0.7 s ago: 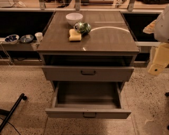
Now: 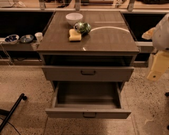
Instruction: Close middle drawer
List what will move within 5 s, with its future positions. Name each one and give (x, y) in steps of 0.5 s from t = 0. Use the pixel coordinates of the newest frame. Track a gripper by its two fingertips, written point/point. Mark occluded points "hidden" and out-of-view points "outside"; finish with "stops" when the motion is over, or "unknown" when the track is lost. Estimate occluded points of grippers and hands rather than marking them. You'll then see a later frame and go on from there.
robot gripper: (142, 37)/(148, 81) (141, 47)/(148, 90) (140, 57)/(148, 99) (139, 73)/(146, 114) (135, 83)/(142, 123) (131, 89)/(138, 126) (126, 99)/(129, 133) (124, 100)/(127, 134) (121, 102)/(124, 134) (119, 105)/(121, 134) (116, 108)/(117, 132)

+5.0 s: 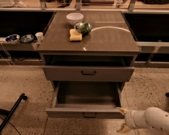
grey drawer with black handle: (88, 99) (88, 99) (88, 99) (88, 99) (88, 99) (88, 99) (88, 99) (88, 94) (88, 92) (88, 91) (88, 88)
robot gripper: (116, 108)/(117, 132) (113, 112)/(114, 125) (110, 116)/(110, 118) (108, 116)/(109, 118) (108, 117)/(108, 119) (106, 116)/(106, 118) (104, 115)/(104, 118) (102, 110)/(102, 112) (101, 107)/(101, 109) (99, 105)/(99, 107) (98, 99)/(97, 101)

